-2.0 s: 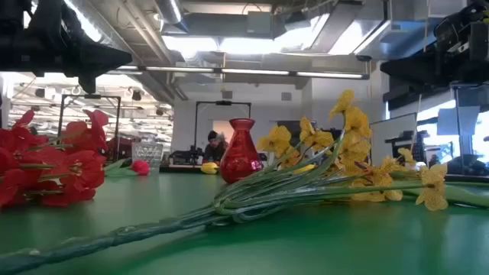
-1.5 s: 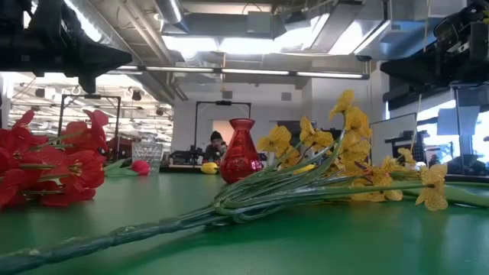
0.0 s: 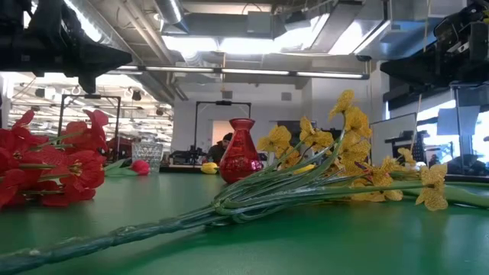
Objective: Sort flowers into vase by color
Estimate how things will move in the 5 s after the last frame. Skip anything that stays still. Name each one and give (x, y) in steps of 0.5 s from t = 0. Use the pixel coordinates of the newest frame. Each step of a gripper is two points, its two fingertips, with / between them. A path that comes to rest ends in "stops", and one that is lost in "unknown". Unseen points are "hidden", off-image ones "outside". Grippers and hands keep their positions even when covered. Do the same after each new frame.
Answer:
yellow tulip: (378, 175) (378, 175) (378, 175) (378, 175) (378, 175) (378, 175) (378, 175) (363, 146) (337, 99) (311, 51) (285, 34)
robot's right gripper: (381, 69)/(381, 69) (381, 69)/(381, 69) (381, 69)/(381, 69) (387, 31)/(387, 31) (357, 23)/(357, 23) (368, 79)/(368, 80) (373, 140)/(372, 145) (376, 173)/(372, 174) (376, 185)/(374, 184) (317, 97)/(317, 97) outside

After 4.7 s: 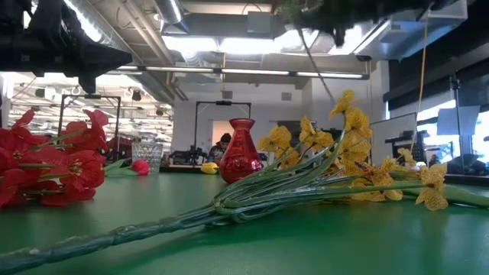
yellow tulip: (300, 32) (275, 35) (250, 38) (256, 51) (269, 67) (276, 79) stops
robot's right gripper: (294, 22)/(294, 22) outside (246, 30)/(246, 30) (244, 34)/(247, 50) (289, 38)/(290, 55) (289, 28)/(288, 48) (275, 59)/(277, 74) (280, 53)/(283, 63) (278, 36)/(282, 47) outside/(301, 15) (341, 11)/(339, 33)

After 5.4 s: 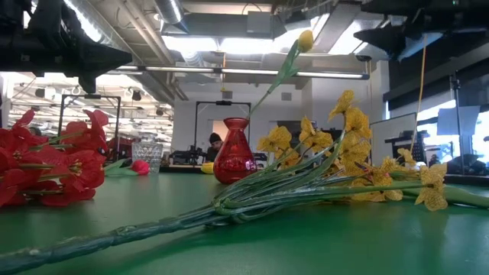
pink-red tulip: (107, 169) (107, 169) (107, 169) (107, 169) (107, 169) (115, 163) (138, 120) (167, 55) (167, 65) (161, 80) (163, 89)
robot's left gripper: (132, 58)/(132, 58) (131, 48)/(131, 48) (126, 89)/(128, 87) (88, 151)/(101, 150) (77, 176)/(93, 178) (90, 178)/(94, 178) (151, 89)/(151, 89) (174, 40)/(174, 40) (170, 61)/(170, 61) (165, 73)/(165, 73) (169, 80)/(172, 81)
robot's right gripper: (360, 10)/(353, 37) (360, 22)/(352, 45) (357, 26)/(352, 46) (357, 33)/(352, 52) (358, 37)/(352, 55) (358, 39)/(353, 58) (359, 36)/(353, 58) (360, 35)/(353, 57) (362, 41)/(354, 63) stops

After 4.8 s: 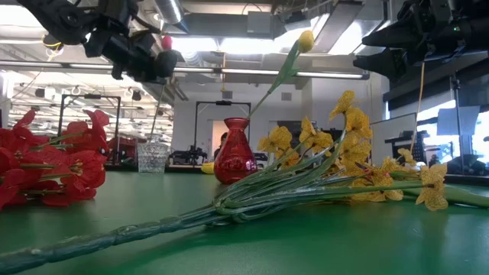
bunch of small red flowers: hidden hidden hidden hidden hidden hidden hidden hidden hidden (442, 27) (393, 19)
robot's left gripper: (166, 82)/(166, 82) (161, 84)/(169, 86) (143, 79)/(158, 83) (126, 75)/(142, 76) (152, 48)/(158, 34) (160, 38)/(167, 22) (165, 47)/(173, 32) (167, 34)/(172, 14) (176, 9)/outside outside outside
robot's right gripper: (361, 41)/(354, 63) (360, 42)/(353, 64) (360, 42)/(353, 64) (361, 41)/(354, 63) (436, 38)/(405, 76) outside/(451, 86) outside outside outside outside outside

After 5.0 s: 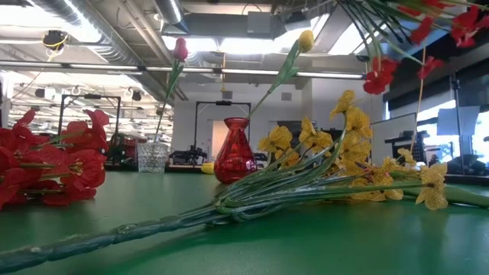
bunch of small red flowers: (393, 19) (382, 17) (371, 14) (359, 11) (359, 8) (351, 11) (321, 31) hidden hidden (153, 4) (157, 25)
robot's left gripper: outside outside outside outside outside outside (240, 13)/(240, 12) outside outside (163, 27)/(163, 27) (159, 64)/(160, 64)

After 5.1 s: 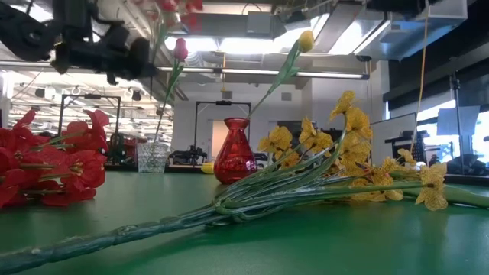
bunch of small red flowers: (159, 32) (160, 62) (162, 86) (165, 110) (168, 118) (170, 117) (170, 117) (170, 117) (170, 117) (175, 111) (174, 96)
robot's left gripper: (160, 73)/(161, 73) (166, 101)/(166, 100) (167, 117)/(168, 117) (161, 132)/(164, 131) (159, 134)/(165, 133) (158, 115)/(165, 114) (152, 112)/(161, 110) (164, 104)/(172, 102) (165, 114)/(172, 113) (175, 109)/(175, 109) (167, 95)/(167, 95)
robot's right gripper: outside/(366, 8) (363, 44)/(365, 51) (361, 51)/(362, 58) (361, 51)/(362, 58) (361, 51)/(362, 58) (361, 51)/(362, 58) (361, 51)/(362, 58) (361, 51)/(362, 58) (362, 57)/(363, 65) stops

